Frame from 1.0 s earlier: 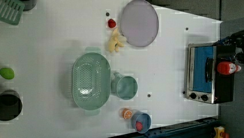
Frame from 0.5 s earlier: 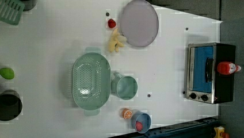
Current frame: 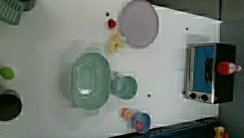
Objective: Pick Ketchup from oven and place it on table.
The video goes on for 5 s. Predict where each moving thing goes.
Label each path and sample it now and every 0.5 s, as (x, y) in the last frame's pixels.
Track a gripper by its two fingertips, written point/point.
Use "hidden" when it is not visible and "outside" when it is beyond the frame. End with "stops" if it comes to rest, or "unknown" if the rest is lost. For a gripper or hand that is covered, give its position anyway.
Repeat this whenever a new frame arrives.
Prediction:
red ketchup bottle: (228, 68) (228, 68) (228, 68) (227, 67) (228, 68) (229, 62) (228, 47) (195, 55) (174, 66) (162, 69) (161, 70)
black robot gripper: outside outside outside (227, 59)/(228, 75) (229, 60)/(230, 75) (229, 56)/(231, 70) (222, 44)/(229, 59) (191, 52)/(199, 66) (171, 63)/(178, 74) (166, 62)/(171, 76) (183, 56)/(194, 71)

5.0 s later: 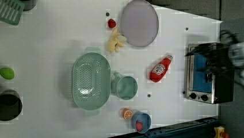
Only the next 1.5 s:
black robot gripper: (185, 56)/(196, 71) (221, 44)/(230, 64) (224, 47)/(233, 66) (226, 49)/(236, 67)

